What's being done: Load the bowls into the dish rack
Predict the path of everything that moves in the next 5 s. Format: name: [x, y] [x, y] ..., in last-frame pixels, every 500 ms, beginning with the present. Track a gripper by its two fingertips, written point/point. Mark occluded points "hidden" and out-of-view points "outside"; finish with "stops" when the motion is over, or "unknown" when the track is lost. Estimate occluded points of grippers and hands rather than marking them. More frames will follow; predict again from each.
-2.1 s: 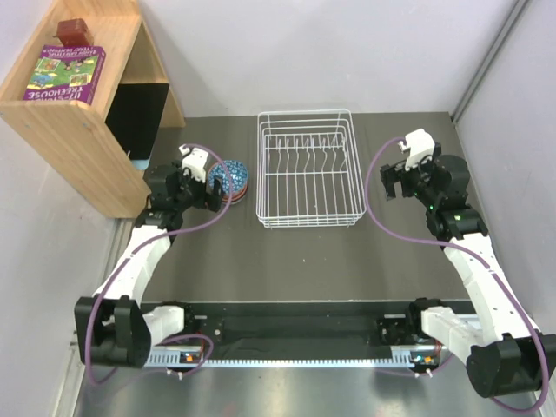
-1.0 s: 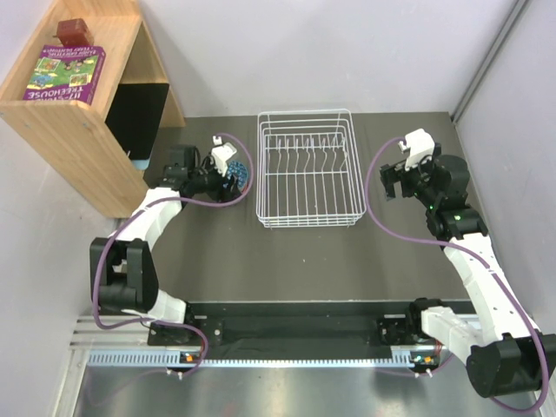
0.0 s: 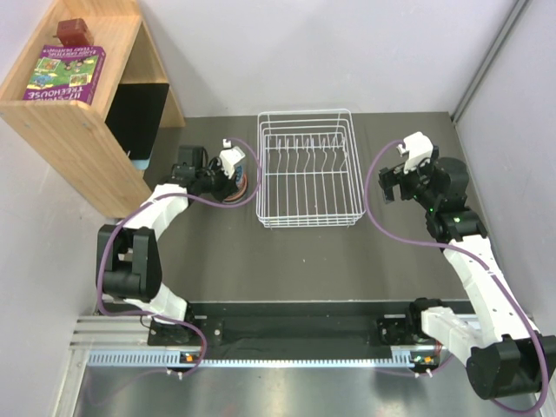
bowl with blue patterned interior: [224, 175] [221, 172] [218, 169] [216, 181] [213, 232] [216, 239] [218, 242] stops
robot's left gripper: [237, 188]/[238, 189] [235, 183]/[236, 184] [233, 179]/[234, 180] [230, 183]/[231, 184] [224, 243]/[225, 245] [226, 254]/[227, 255] [224, 245]/[230, 258] [215, 222]/[228, 240] [194, 228]/[208, 235] [205, 235]/[211, 238] [208, 239]/[208, 239]

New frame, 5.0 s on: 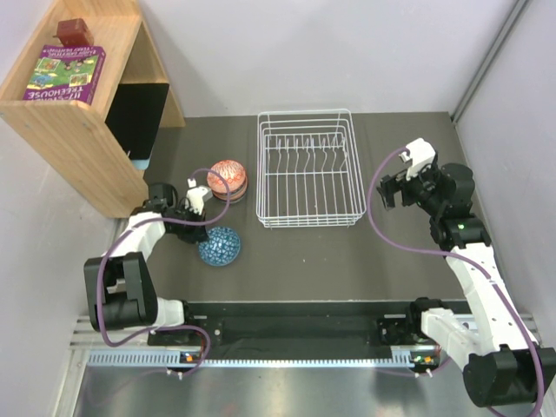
bowl with blue patterned interior: [220, 246] [227, 241] [266, 216] [295, 207] [300, 203] [302, 203] stops
robot's left gripper: [208, 239]/[208, 239] [212, 227]/[212, 227] [268, 199]/[268, 199] [294, 190]/[294, 190] [300, 185]/[300, 185] stops
robot's right gripper: [378, 186]/[408, 169] [365, 185]/[390, 165] [331, 196]/[341, 181] [322, 204]/[324, 196] [318, 207]/[316, 202] [317, 204]/[315, 200] [322, 201]/[319, 200] [321, 197]/[318, 196] [319, 200]/[315, 199] stops

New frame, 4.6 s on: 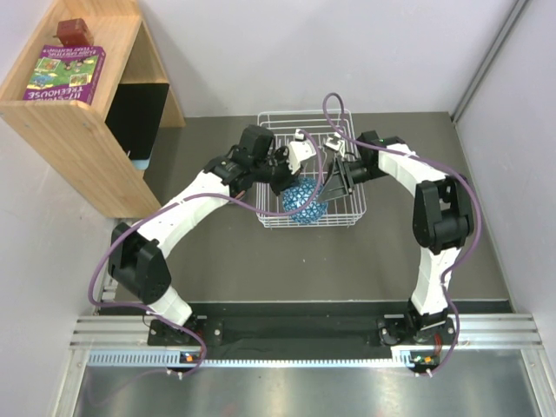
bowl with blue patterned interior: [305, 200] [306, 202] [306, 202] [308, 196] [312, 172] [313, 145] hidden hidden [288, 139] [285, 139] [282, 142]
robot's left gripper: [301, 183]/[301, 183] [301, 184]/[301, 184] [302, 178]/[307, 191] [274, 151]/[292, 173] [228, 150]/[252, 164] [202, 170]/[227, 178] [191, 179]/[217, 185] [191, 181]/[216, 189] stops
robot's right gripper: [315, 202]/[313, 203] [316, 203]/[314, 203] [316, 203]/[314, 204] [317, 197]/[315, 196] [318, 183]/[323, 180] [317, 146]/[332, 140] [302, 134]/[320, 124] [293, 141]/[309, 130] [287, 143]/[302, 132] [282, 144]/[298, 133] [277, 145]/[292, 133]

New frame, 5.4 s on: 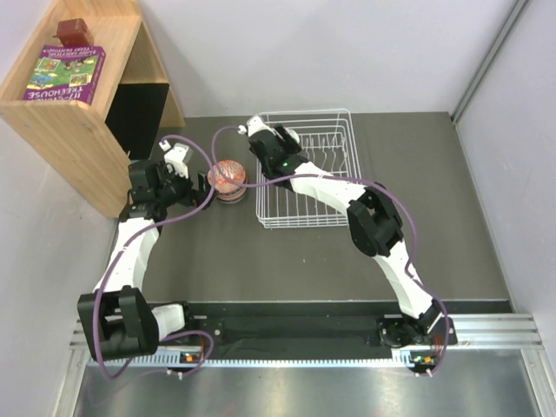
bowl with orange patterned interior: [227, 179] [227, 179] [227, 179] [227, 179] [227, 179] [227, 179] [227, 179] [227, 179] [228, 177] [230, 175] [238, 175]
robot's left gripper: [193, 183]/[217, 191] [194, 183]/[217, 191] [194, 183]/[218, 191] [194, 183]/[218, 191] [197, 183]/[220, 191] [202, 176]/[225, 183] [207, 174]/[221, 177] [211, 174]/[216, 175] [214, 169]/[214, 169] [219, 165]/[219, 165] [225, 165]/[225, 165]
robot's right gripper: [278, 152]/[292, 141] [276, 156]/[290, 145] [270, 157]/[291, 140] [266, 159]/[287, 140] [266, 145]/[289, 126] [313, 112]/[343, 97] [329, 122]/[359, 109] [328, 121]/[358, 108] [327, 121]/[357, 108] [325, 124]/[355, 111] [312, 124]/[341, 111]

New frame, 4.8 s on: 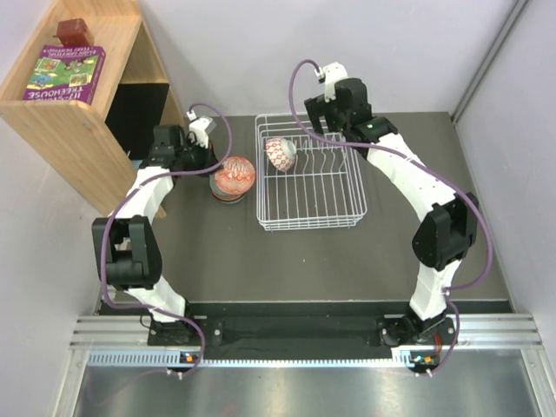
bowl with orange patterned interior: [235, 175] [246, 175] [277, 179] [284, 180] stops
robot's left gripper: [223, 166]/[223, 166] [236, 162]/[236, 162] [272, 162]/[272, 162] [278, 165]/[278, 165] [282, 162]/[282, 162] [281, 160]/[281, 160] [280, 158]/[280, 158] [279, 159]/[279, 159] [281, 163]/[281, 163] [281, 161]/[283, 164] [276, 155]/[288, 171]
robot's right gripper: [317, 121]/[347, 108] [293, 143]/[314, 134] [288, 165]/[294, 166] [300, 165]/[302, 168] [298, 171]/[300, 174] [295, 176]/[296, 179] [297, 181]/[294, 185] [299, 179]/[294, 184] stops

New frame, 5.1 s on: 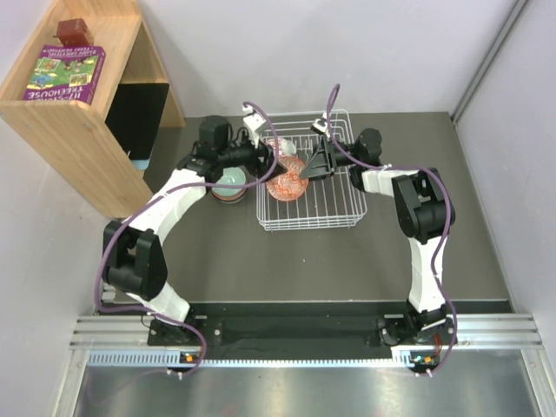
bowl with orange patterned interior: [287, 178] [296, 157] [320, 129] [338, 136] [337, 135] hidden hidden hidden [322, 154] stops
robot's left gripper: [272, 153]/[286, 168] [213, 146]/[236, 154] [200, 166]/[225, 173] [201, 180]/[225, 187] [201, 185]/[224, 192] stops
robot's right gripper: [298, 176]/[295, 180] [308, 156]/[308, 159] [324, 130]/[335, 131] [333, 140]/[350, 137] [327, 142]/[345, 135] [330, 134]/[350, 124] [324, 141]/[341, 131] [324, 149]/[341, 137] [320, 157]/[336, 145] [315, 161]/[337, 143] [314, 152]/[336, 133]

